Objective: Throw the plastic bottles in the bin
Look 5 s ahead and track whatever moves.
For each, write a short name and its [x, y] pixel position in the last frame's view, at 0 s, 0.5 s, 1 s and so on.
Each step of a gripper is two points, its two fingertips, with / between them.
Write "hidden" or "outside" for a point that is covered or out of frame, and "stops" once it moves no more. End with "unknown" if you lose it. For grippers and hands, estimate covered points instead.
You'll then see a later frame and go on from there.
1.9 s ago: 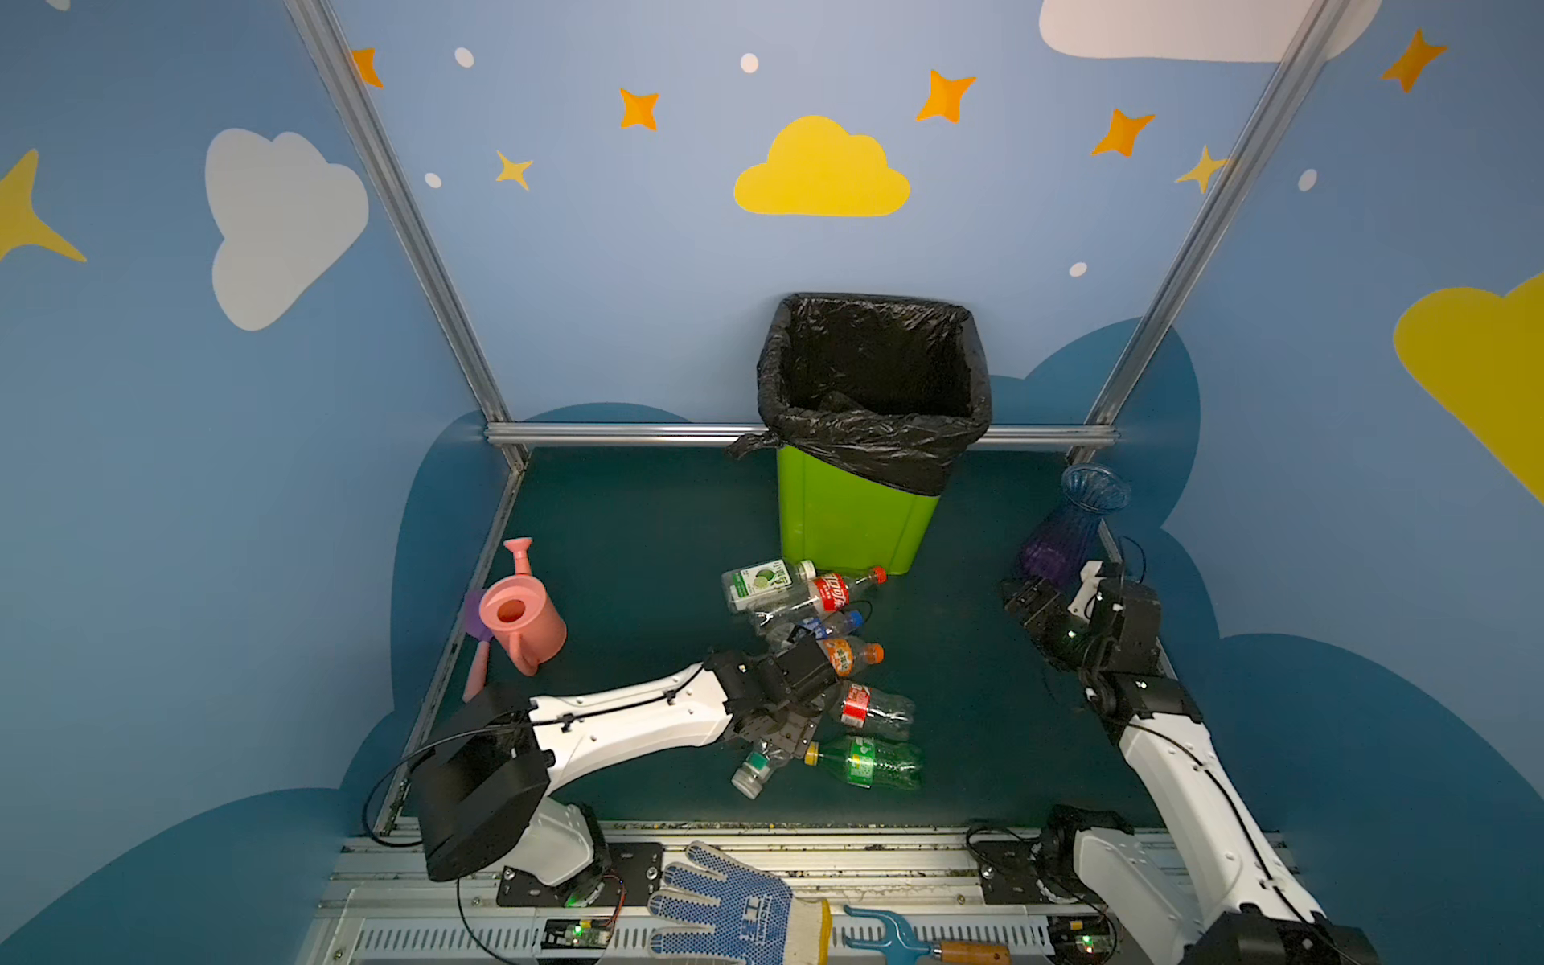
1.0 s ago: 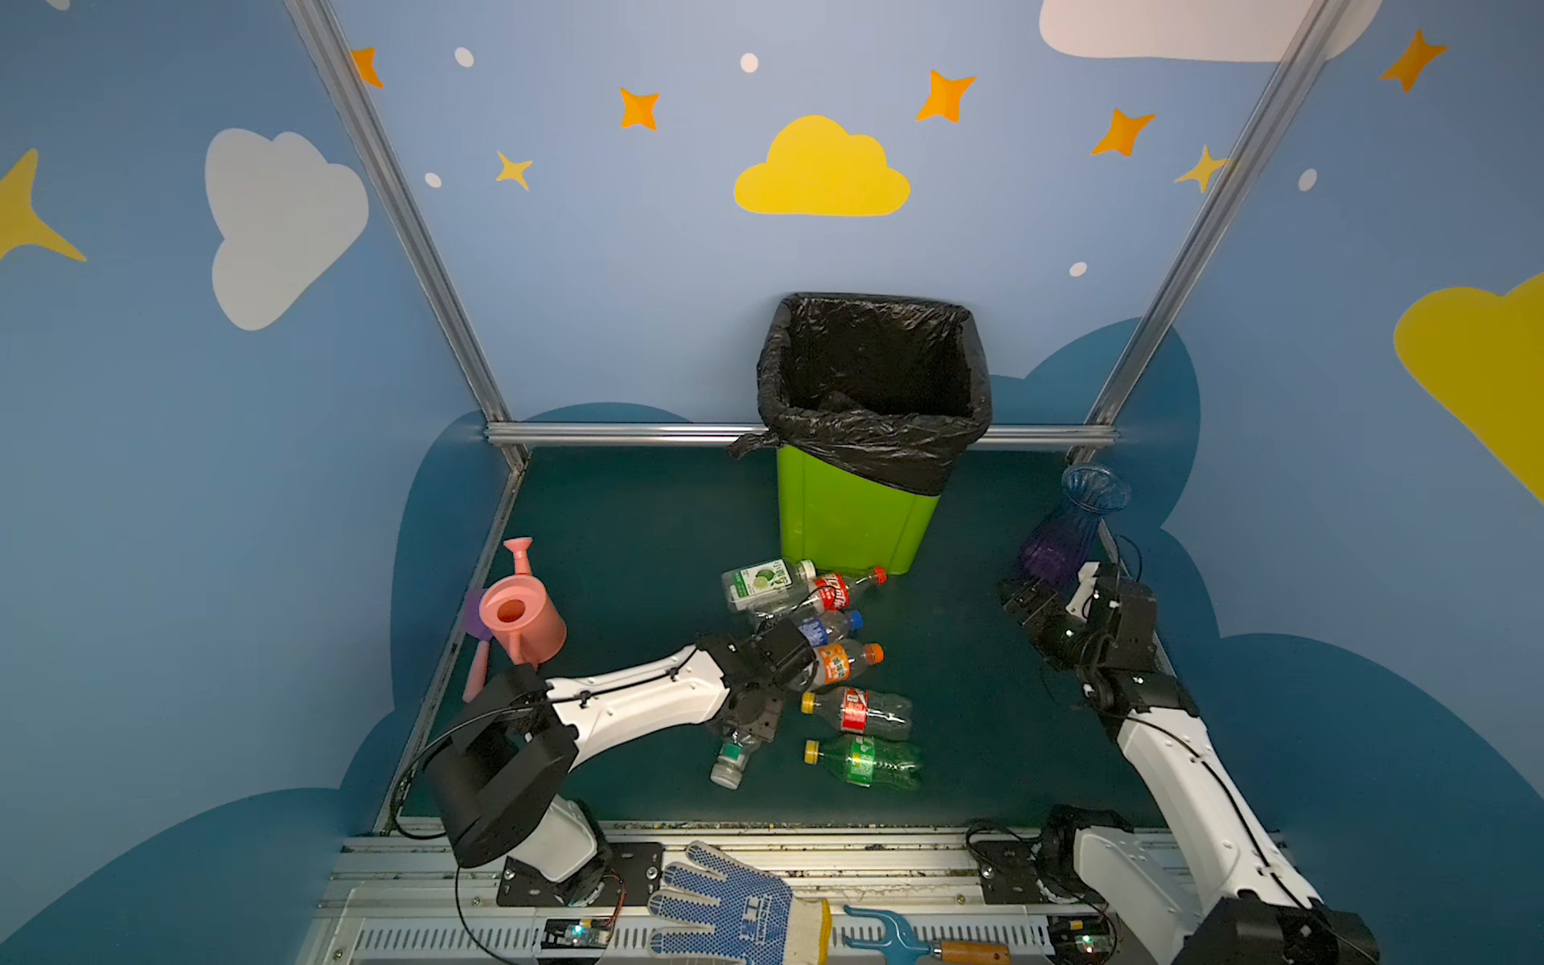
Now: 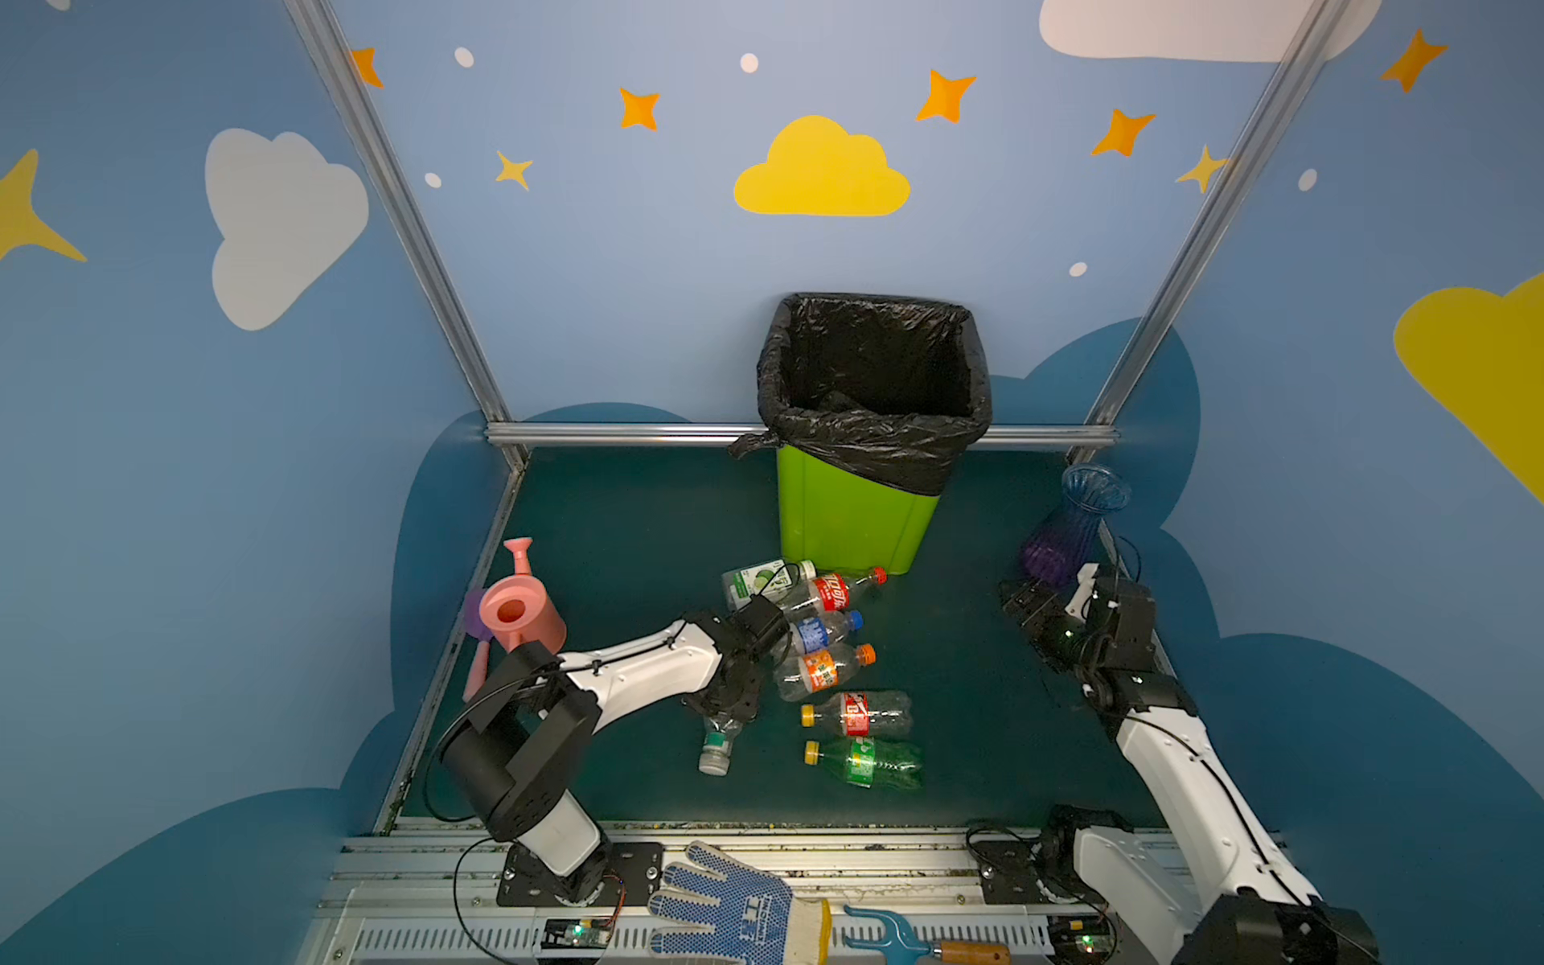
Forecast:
clear bottle with teal label: [721, 731] [691, 558] [627, 323] [779, 246] hidden hidden hidden hidden hidden hidden hidden
left gripper: [704, 714]/[743, 724] [674, 549]/[711, 555] [608, 335]/[658, 305] [730, 270]/[791, 258] [661, 323]/[748, 331] [790, 546]/[824, 586] [850, 686]/[861, 737] [859, 730]/[862, 783] [864, 747]/[864, 799] [864, 748]/[864, 796] [865, 731]/[868, 774]

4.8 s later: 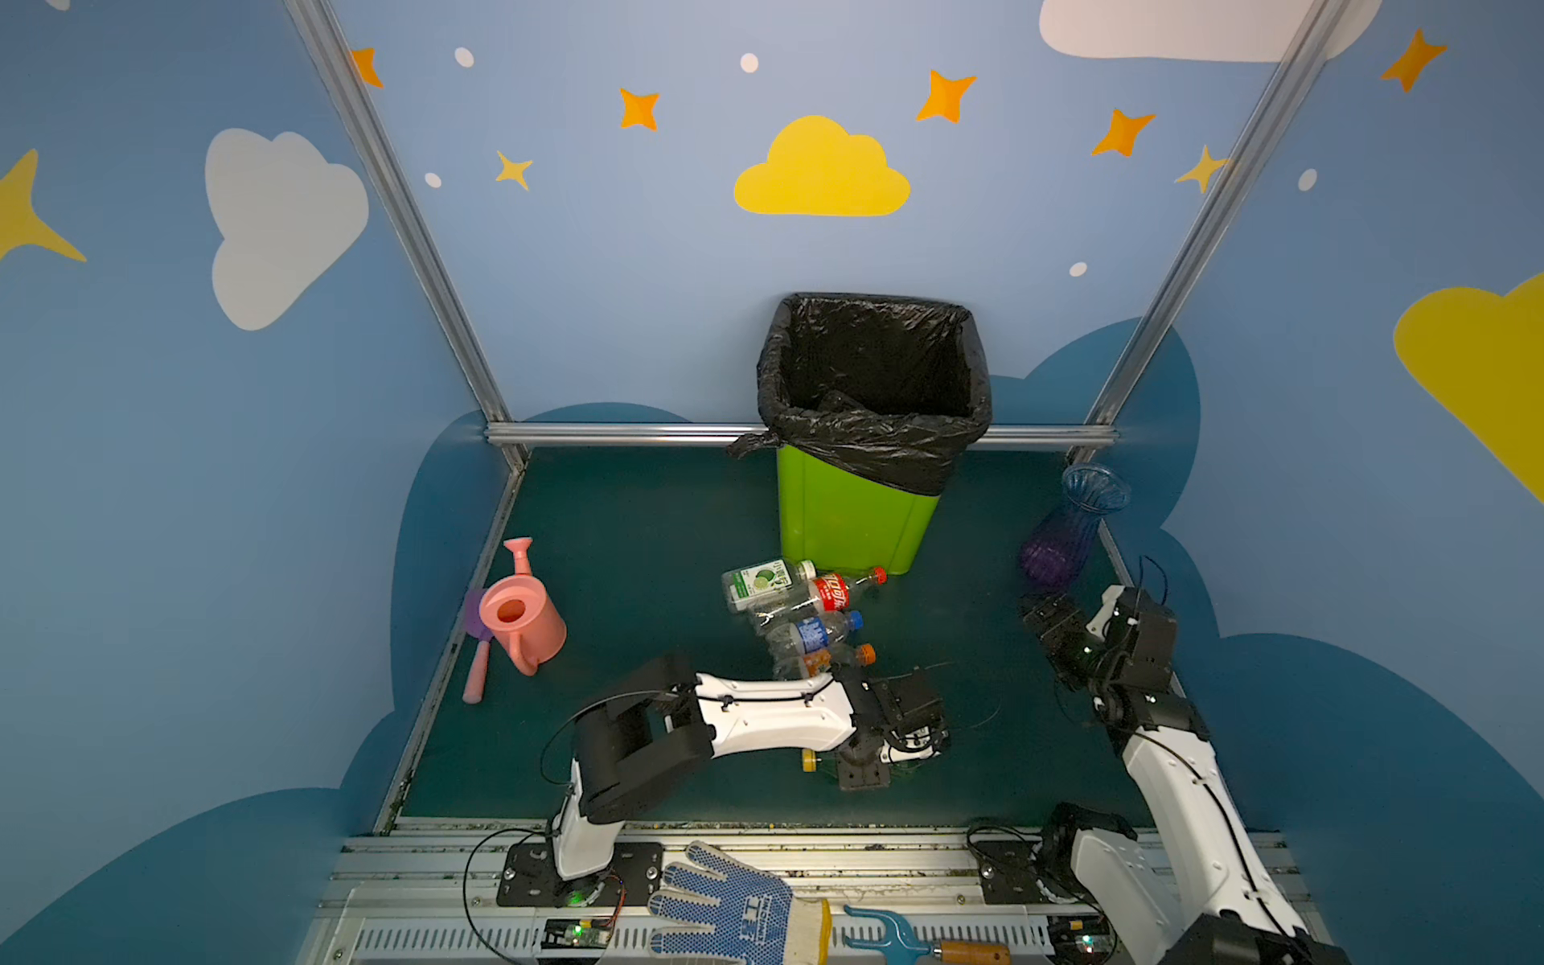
green bottle with yellow cap: [864, 758] [876, 720] [828, 571] [753, 344] [809, 321] [891, 392] stops
left gripper: [864, 748]/[864, 791] [867, 707]/[874, 748] [812, 570]/[840, 598] [731, 367]/[795, 364] [776, 296]/[842, 281] [822, 331]/[877, 327] [767, 425]/[808, 447] [749, 525]/[761, 570] [755, 556]/[761, 602] stops
right gripper: [1020, 610]/[1059, 598] [1022, 610]/[1061, 598] [1023, 607]/[1061, 595] [1024, 606]/[1063, 593] [1027, 610]/[1065, 597] [1023, 615]/[1062, 604] [989, 627]/[1025, 647] [927, 658]/[955, 721] [884, 677]/[907, 743] [869, 677]/[886, 737] [875, 681]/[893, 731]

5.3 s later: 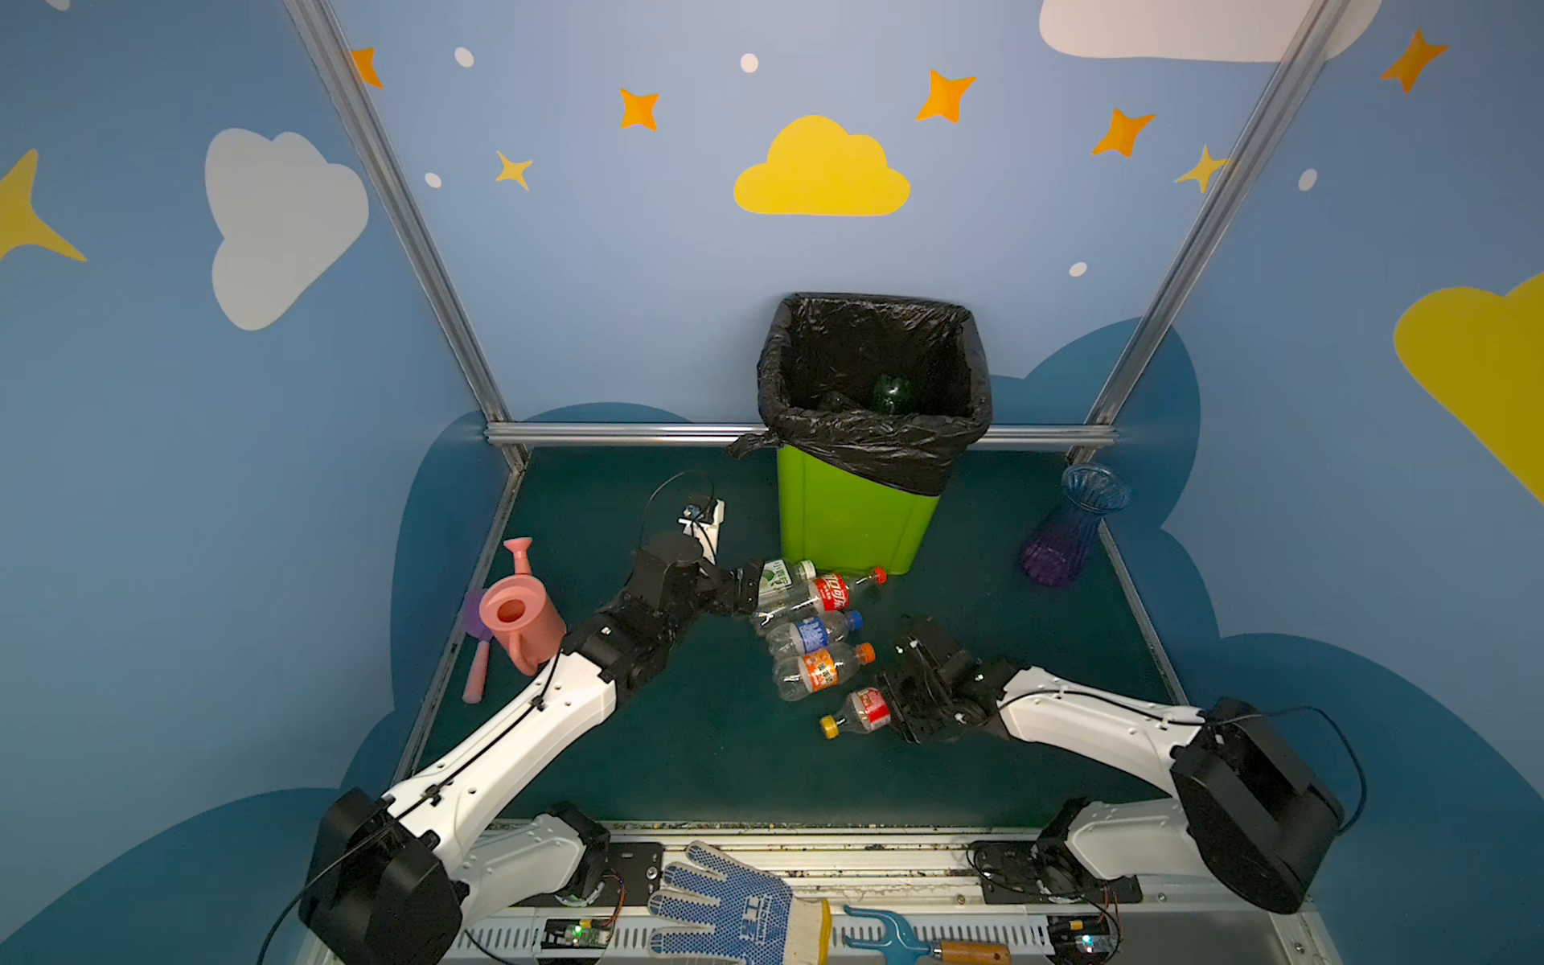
red-label bottle with yellow cap: [876, 707] [960, 531] [1166, 367] [827, 384] hidden hidden hidden hidden hidden hidden hidden
orange-label bottle with orange cap: [823, 671] [823, 671] [823, 671] [823, 671] [823, 671] [824, 674] [827, 679] [831, 676] [838, 665] [737, 481] [745, 364]
left gripper: [753, 565]/[757, 610] [755, 567]/[760, 618] [775, 578]/[770, 631] [797, 610]/[791, 662] [822, 642]/[812, 692] [835, 663]/[832, 705] [823, 669]/[848, 703] [824, 669]/[851, 699] [827, 660]/[853, 687] [721, 499]/[767, 500] [718, 362]/[774, 351]
right gripper: [883, 683]/[902, 724] [965, 509]/[977, 552] [1171, 333]/[1181, 396] [916, 347]/[927, 397] [1045, 340]/[1048, 412] [1029, 478]/[1045, 503] [1034, 576]/[1073, 562] [1036, 596]/[1079, 575] stops

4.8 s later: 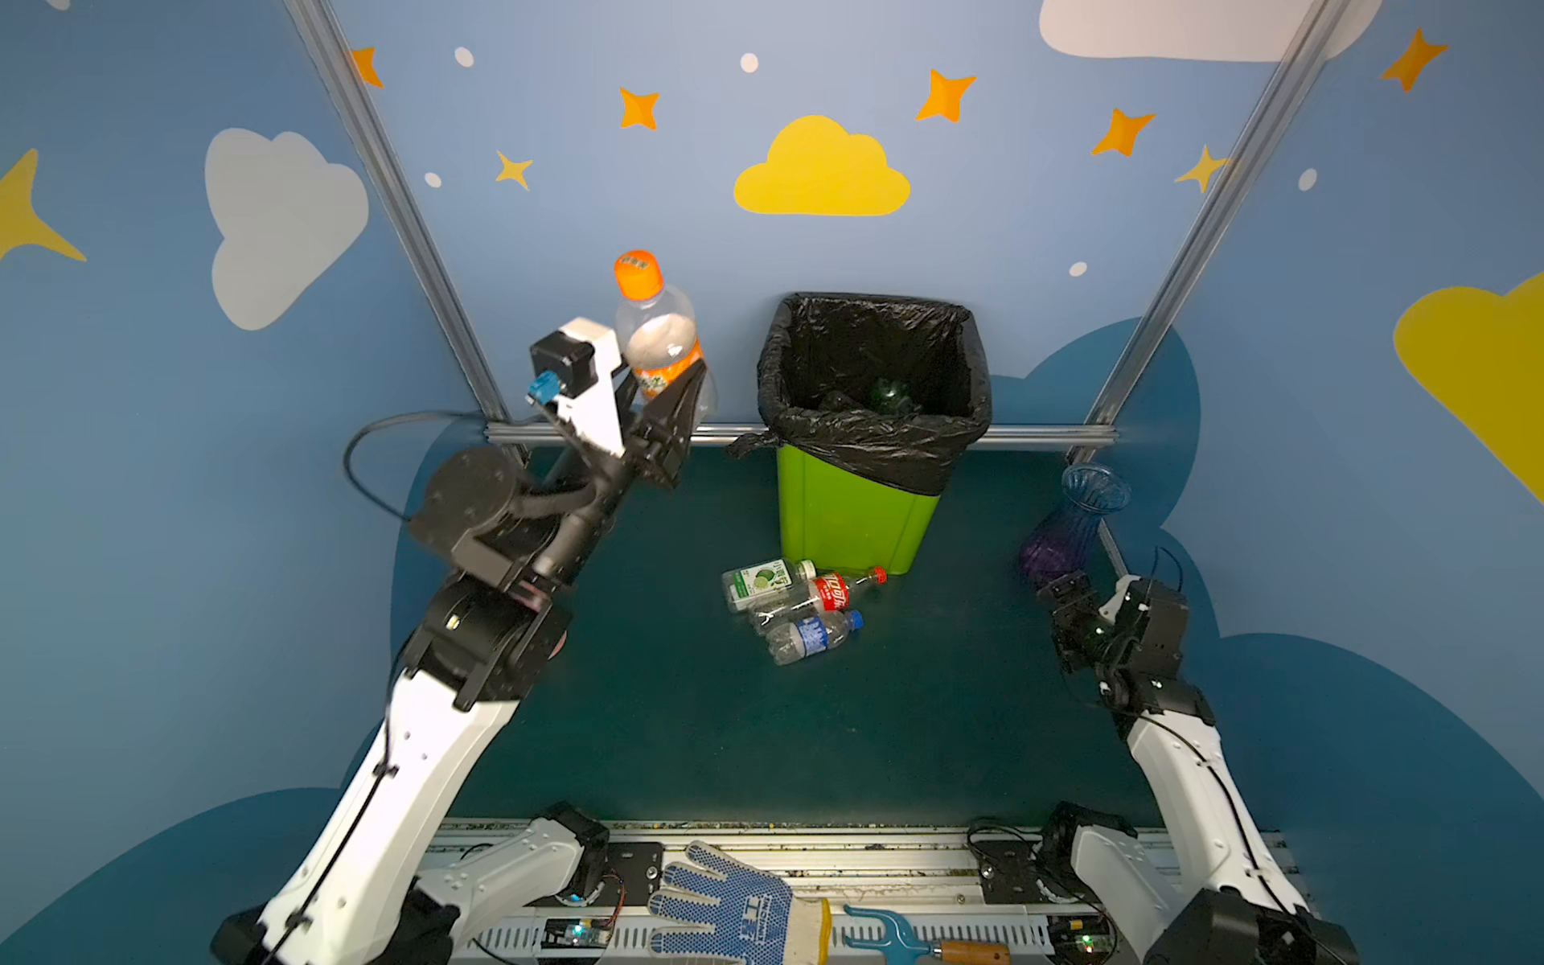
orange-label bottle with orange cap: [661, 345] [871, 393] stops
blue-label bottle with blue cap: [813, 637] [813, 637] [813, 637] [813, 637] [813, 637] [819, 643] [825, 649] [830, 646] [832, 589] [719, 451] hidden
left gripper: [642, 379]/[702, 362] [832, 338]/[883, 335] [789, 410]/[844, 415] [802, 509]/[843, 529] [815, 608]/[842, 643] [816, 631]/[842, 668] [817, 639]/[844, 668] [819, 637]/[846, 662] [813, 592]/[840, 614] [714, 460]/[759, 459] [779, 374]/[829, 379]

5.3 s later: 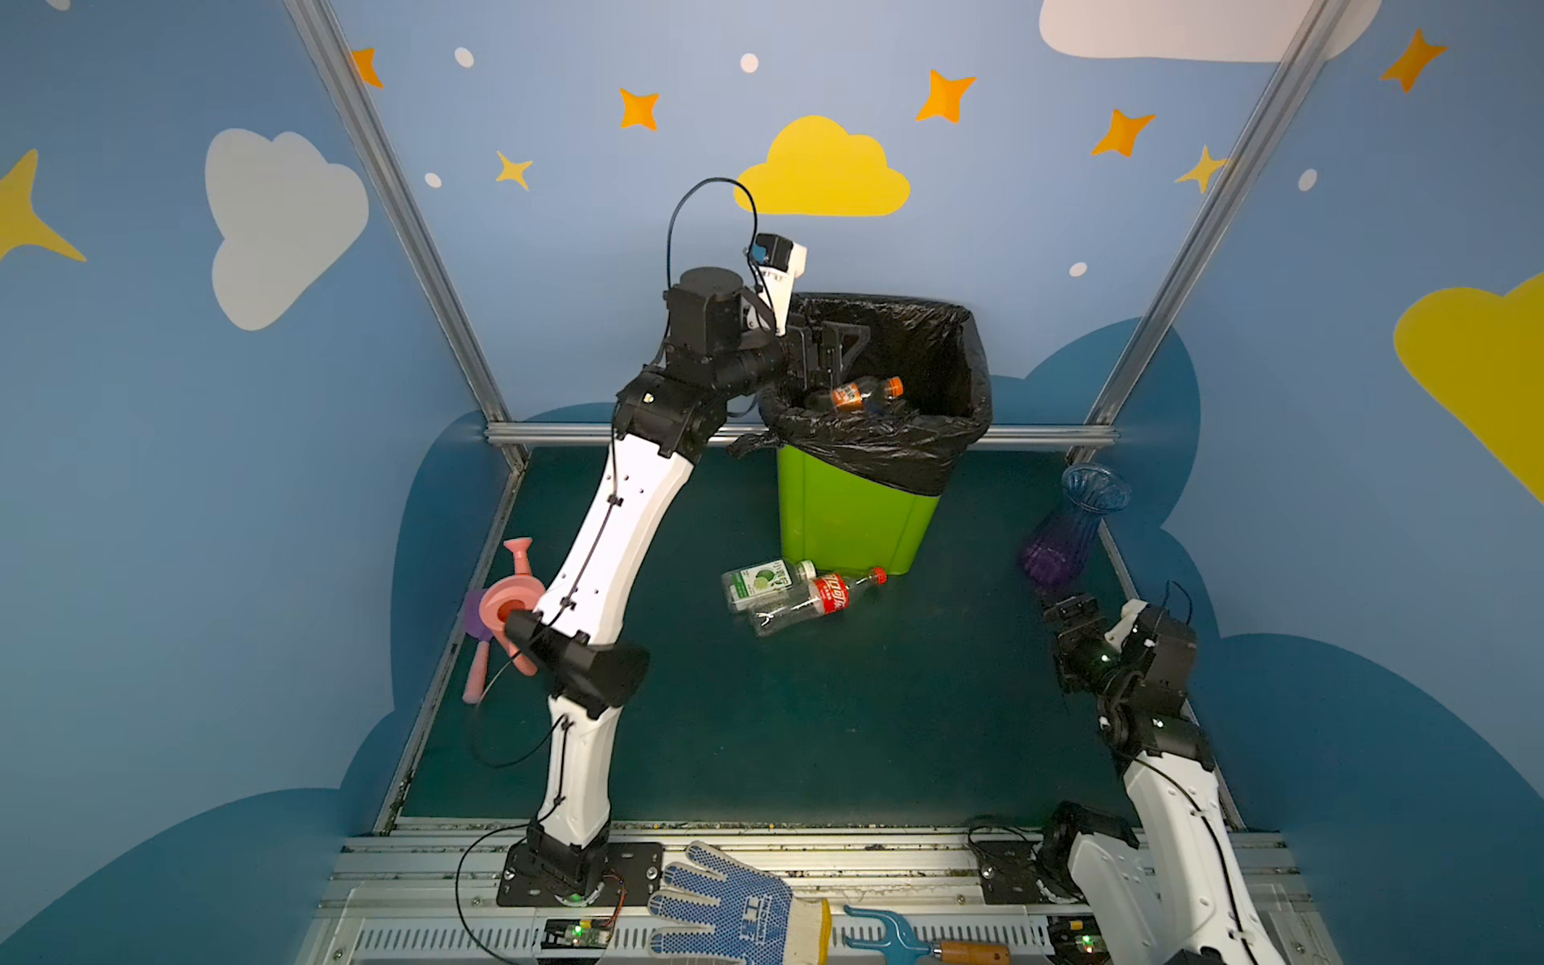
red-label bottle with red cap: [818, 598] [818, 598] [818, 598] [818, 599] [818, 600] [817, 603] [815, 608] [831, 603] [948, 531] [1161, 365] [980, 319]
left gripper: [818, 323]/[871, 331] [738, 456]/[782, 451] [705, 547]/[713, 595] [699, 553]/[706, 602] [693, 557]/[700, 606] [689, 560]/[696, 608] [685, 560]/[692, 608] [685, 560]/[692, 608] [685, 561]/[694, 608] [696, 564]/[706, 608] [713, 560]/[723, 606]
right gripper: [1042, 610]/[1086, 596] [1014, 604]/[1055, 609] [951, 587]/[978, 642] [903, 581]/[924, 641] [857, 577]/[877, 637] [831, 574]/[850, 632] [835, 574]/[852, 625] [845, 574]/[863, 614] [949, 503]/[967, 545] [1147, 336]/[1154, 400] [1009, 253]/[1013, 324]

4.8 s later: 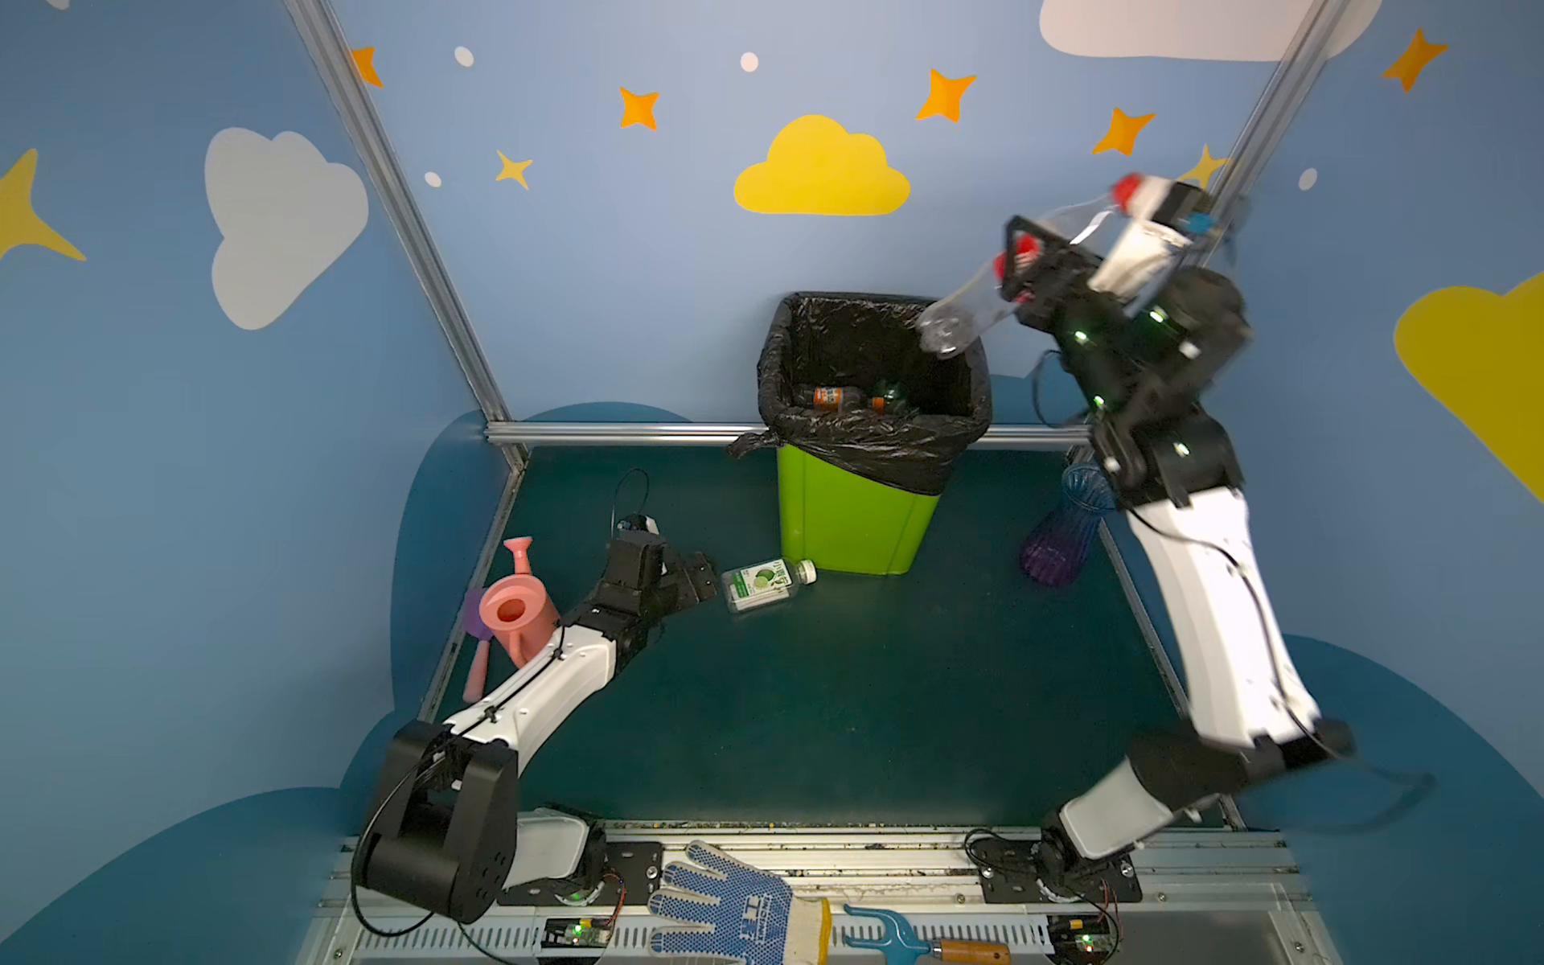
red-label bottle with red cap: [1025, 265] [912, 400] stops
square bottle with green-white label: [767, 584] [767, 584] [767, 584] [767, 584] [769, 588] [754, 608] [747, 625] [746, 615] [748, 596] [796, 511] [844, 427]
left gripper: [707, 555]/[719, 601] [721, 567]/[729, 613] [750, 567]/[748, 615] [768, 563]/[776, 609] [766, 570]/[784, 606] [745, 591]/[771, 621] [733, 610]/[767, 637] [731, 603]/[767, 627] [731, 586]/[767, 608] [770, 489]/[811, 497] [809, 391]/[856, 387]
right gripper: [1013, 222]/[1018, 292] [1004, 299]/[1006, 372] [1035, 429]/[1032, 475] [1027, 566]/[1059, 558] [1033, 599]/[1074, 582] [1033, 599]/[1074, 582] [1031, 596]/[1074, 581] [1032, 600]/[1075, 584] [1035, 606]/[1076, 589] [1045, 604]/[1087, 588] [1055, 602]/[1098, 587]

